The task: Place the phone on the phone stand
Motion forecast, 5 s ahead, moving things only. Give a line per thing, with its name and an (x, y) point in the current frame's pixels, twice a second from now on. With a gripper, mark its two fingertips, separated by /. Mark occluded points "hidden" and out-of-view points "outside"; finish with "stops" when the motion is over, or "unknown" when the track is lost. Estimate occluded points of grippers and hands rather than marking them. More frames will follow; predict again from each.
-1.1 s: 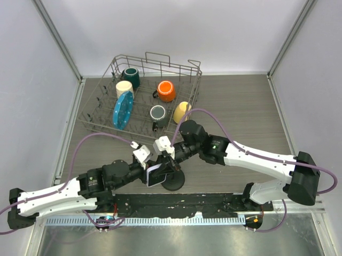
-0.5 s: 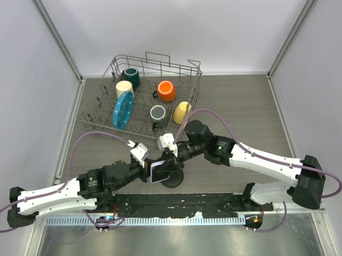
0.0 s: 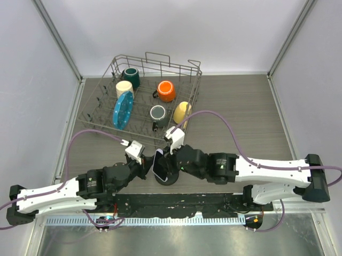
phone with lavender case: (160, 165) hidden hidden hidden (162, 161) (164, 162) (175, 162) (191, 163) (218, 146) hidden hidden
black round-base phone stand: (167, 173) hidden hidden hidden (169, 170) (171, 170) (181, 172) (197, 174) (227, 155) (251, 151) (262, 155)
robot's left gripper: (152, 157)/(152, 157) (147, 156)/(147, 157) (145, 158)/(145, 158) (122, 154)/(130, 154) (131, 156)/(144, 160) (138, 154)/(151, 160) (134, 155)/(146, 160) (134, 156)/(147, 161) (138, 156)/(150, 162) (134, 157)/(145, 162) (132, 158)/(143, 162)
robot's right gripper: (161, 160)/(163, 158) (154, 159)/(157, 158) (153, 160)/(155, 159) (159, 153)/(162, 152) (165, 163)/(171, 158) (168, 161)/(175, 153) (165, 161)/(166, 159) (190, 162)/(192, 160) (225, 139)/(228, 139) (254, 126)/(257, 127) (273, 132)/(275, 134)

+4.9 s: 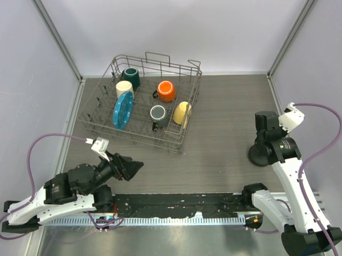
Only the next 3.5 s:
black round-base phone stand: (260, 155) (272, 161) (281, 169) (277, 167) stops
robot's left gripper: (132, 158)/(143, 162) (138, 159)/(151, 164) (143, 158)/(156, 164) (143, 157)/(156, 164) (144, 157)/(157, 164) (145, 157)/(158, 164) (147, 157)/(160, 164) (143, 155)/(157, 162)
robot's right gripper: (270, 131)/(272, 133) (283, 138)/(284, 141) (294, 149)/(296, 152) (292, 147)/(293, 150) (293, 151)/(294, 154) (294, 138)/(304, 158) (294, 121)/(312, 138) (233, 110)/(252, 113)

